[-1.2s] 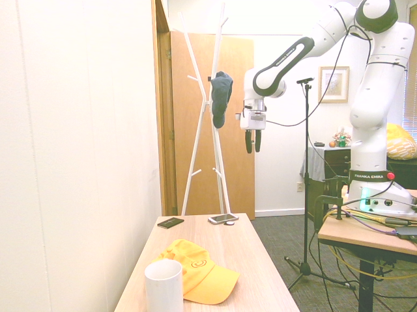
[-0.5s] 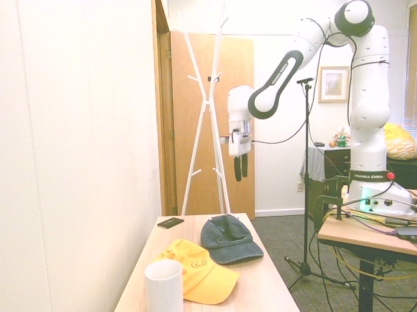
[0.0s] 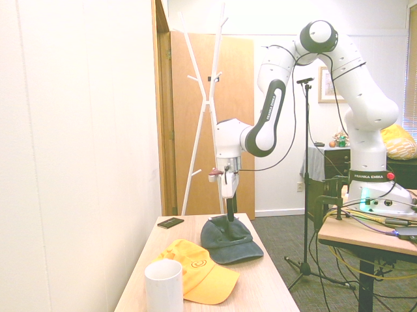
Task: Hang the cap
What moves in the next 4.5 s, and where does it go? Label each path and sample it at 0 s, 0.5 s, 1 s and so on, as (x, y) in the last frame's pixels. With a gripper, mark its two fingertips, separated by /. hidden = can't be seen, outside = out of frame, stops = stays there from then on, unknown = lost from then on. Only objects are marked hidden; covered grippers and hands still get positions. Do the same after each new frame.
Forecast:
dark blue cap: (229, 240) (229, 241) (229, 242) (227, 232) (222, 203) (213, 134) (209, 89) (212, 86) (215, 95) (216, 98)
robot gripper: (231, 222)/(235, 213) (229, 225)/(232, 219) (227, 228)/(229, 225) (224, 212)/(225, 210) (218, 175)/(219, 174) (212, 111)/(213, 110) (209, 69)/(210, 68) (211, 66)/(212, 65) (212, 75)/(214, 74) (213, 77)/(217, 77)

